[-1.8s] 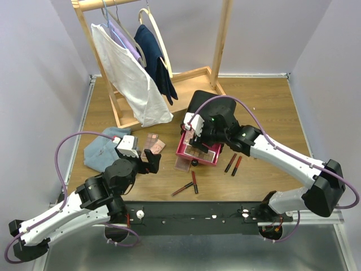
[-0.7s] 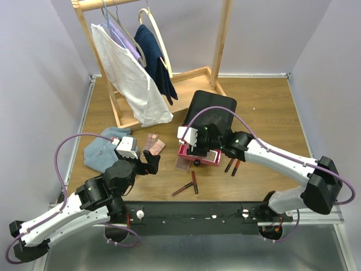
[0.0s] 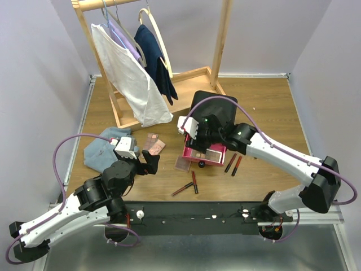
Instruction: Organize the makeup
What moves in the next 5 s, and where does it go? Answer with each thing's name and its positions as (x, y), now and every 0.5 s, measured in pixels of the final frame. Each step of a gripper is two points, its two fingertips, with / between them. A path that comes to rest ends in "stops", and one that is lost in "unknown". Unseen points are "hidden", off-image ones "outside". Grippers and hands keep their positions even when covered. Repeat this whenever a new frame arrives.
robot's right gripper: (191, 147)/(193, 133) (190, 148)/(190, 148) (200, 149)/(200, 149) (200, 149)/(200, 149) (199, 151)/(201, 142) (193, 152)/(193, 140) (210, 131)/(214, 118) (230, 131)/(237, 121) (235, 133)/(243, 124) (234, 135)/(242, 126) (235, 136)/(243, 127)

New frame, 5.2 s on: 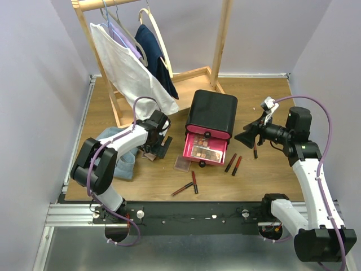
peach rectangular palette: (156, 151) (156, 151) (156, 151) (156, 151) (156, 151) (156, 151) (156, 151) (160, 149) (175, 152) (188, 154) (196, 154)
robot's left gripper: (145, 150)/(160, 157) (146, 150)/(161, 156) (146, 149)/(160, 156) (146, 149)/(160, 156) (146, 148)/(160, 155) (148, 148)/(160, 153) (150, 149)/(158, 152) (155, 148)/(163, 151) (171, 151)/(179, 156) (183, 148)/(190, 155) (190, 151)/(196, 159)

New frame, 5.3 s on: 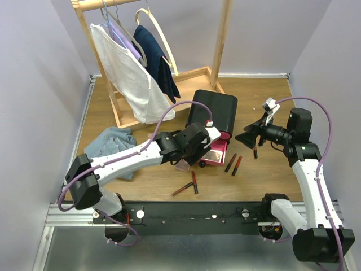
peach rectangular palette: (201, 154) (206, 153) (209, 152) (208, 152) (207, 152) (205, 152) (204, 152) (201, 149) (199, 146) stops
robot's left gripper: (191, 150)/(197, 158) (198, 145)/(203, 154) (202, 144)/(207, 156) (204, 139)/(210, 153) (184, 136)/(198, 150) (154, 139)/(173, 146) (146, 143)/(165, 148) (143, 144)/(163, 148) (140, 146)/(160, 150) stops
robot's right gripper: (236, 136)/(244, 128) (236, 136)/(244, 128) (236, 136)/(244, 128) (236, 136)/(244, 128) (232, 142)/(233, 139) (215, 154)/(215, 152) (211, 157)/(211, 156) (208, 158)/(208, 156) (205, 156)/(204, 146) (200, 149)/(200, 146) (194, 146)/(193, 142)

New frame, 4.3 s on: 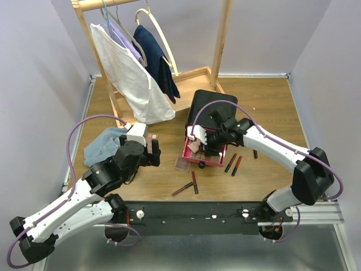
clear mauve eyeshadow palette: (150, 145) (150, 145) (150, 145) (150, 145) (151, 146) (154, 148) (158, 152) (182, 158) (208, 156) (210, 155) (211, 153)
robot's left gripper: (140, 147)/(159, 150) (140, 147)/(160, 150) (138, 151)/(157, 150) (142, 145)/(159, 146) (144, 148)/(158, 149) (147, 149)/(156, 149) (153, 155)/(163, 156) (177, 163)/(185, 166) (202, 156)/(211, 161) (204, 159)/(214, 164) (207, 153)/(216, 158)
robot's right gripper: (204, 155)/(204, 147) (197, 149)/(196, 147) (192, 141)/(192, 135) (209, 128)/(211, 120) (217, 129)/(219, 121) (222, 129)/(225, 122) (224, 128)/(227, 122) (226, 127)/(228, 120) (228, 127)/(231, 121) (230, 128)/(233, 121) (231, 128)/(234, 121)

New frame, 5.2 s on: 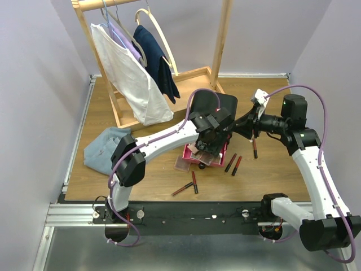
clear mauve eyeshadow palette: (212, 152) (212, 151) (212, 151) (211, 151) (210, 151) (209, 151) (209, 150) (209, 149) (210, 147) stops
robot's left gripper: (205, 151)/(215, 156) (204, 149)/(216, 153) (204, 146)/(219, 151) (187, 144)/(202, 149) (163, 144)/(181, 146) (154, 148)/(173, 148) (153, 147)/(171, 147) (152, 146)/(170, 146) (153, 152)/(171, 150) (157, 161)/(173, 159) (159, 164)/(176, 164)
robot's right gripper: (231, 128)/(235, 122) (232, 128)/(235, 122) (232, 128)/(235, 122) (228, 140)/(228, 138) (206, 163)/(206, 163) (203, 162)/(203, 162) (205, 159)/(205, 159) (209, 156)/(209, 156) (213, 152)/(213, 151) (208, 153)/(210, 144) (214, 151)/(216, 137)

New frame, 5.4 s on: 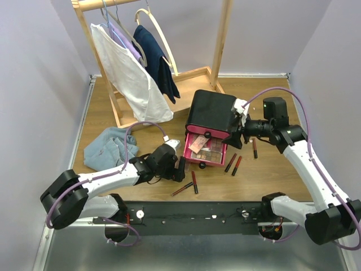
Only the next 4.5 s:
square blush compact: (182, 164) hidden hidden hidden hidden hidden (168, 158) hidden hidden hidden
robot's left gripper: (168, 170)/(184, 175) (170, 163)/(186, 169) (173, 164)/(189, 171) (175, 162)/(191, 168) (174, 164)/(186, 168) (157, 169)/(171, 172) (155, 159)/(169, 162) (184, 147)/(198, 153) (192, 143)/(205, 149) (191, 141)/(205, 146)
robot's right gripper: (222, 141)/(227, 128) (229, 136)/(235, 124) (230, 136)/(236, 124) (231, 137)/(237, 125) (231, 136)/(237, 124) (230, 137)/(236, 125) stops

